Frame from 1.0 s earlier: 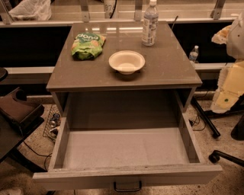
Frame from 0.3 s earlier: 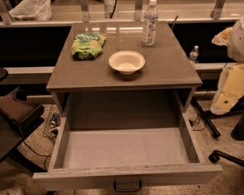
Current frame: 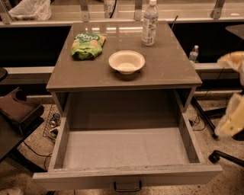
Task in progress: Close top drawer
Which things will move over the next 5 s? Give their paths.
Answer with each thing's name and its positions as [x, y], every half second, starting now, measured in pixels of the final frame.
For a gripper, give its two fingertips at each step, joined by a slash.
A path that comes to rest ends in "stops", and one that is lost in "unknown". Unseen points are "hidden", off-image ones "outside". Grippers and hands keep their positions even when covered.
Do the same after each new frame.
grey top drawer with black handle: [126, 139] [126, 139] [126, 139] [126, 139] [126, 139] [126, 138] [125, 132] [125, 126] [125, 122] [124, 110] [124, 104]
robot gripper with yellow fingers: [218, 62]/[216, 133] [215, 120]/[212, 155] [212, 182]/[214, 189] outside [205, 193]/[207, 193] [182, 182]/[183, 187] [172, 175]/[173, 180] [164, 167]/[165, 172] [152, 157]/[152, 161] [142, 145]/[142, 148] [136, 136]/[136, 140]

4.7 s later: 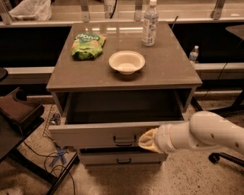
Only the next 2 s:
grey top drawer with black handle: [124, 106] [124, 103] [124, 99] [123, 95] [123, 93]
robot gripper with yellow fingers: [139, 141]/[139, 144] [135, 133]/[135, 137] [131, 126]/[130, 130] [132, 119]/[131, 122] [132, 113]/[132, 116]

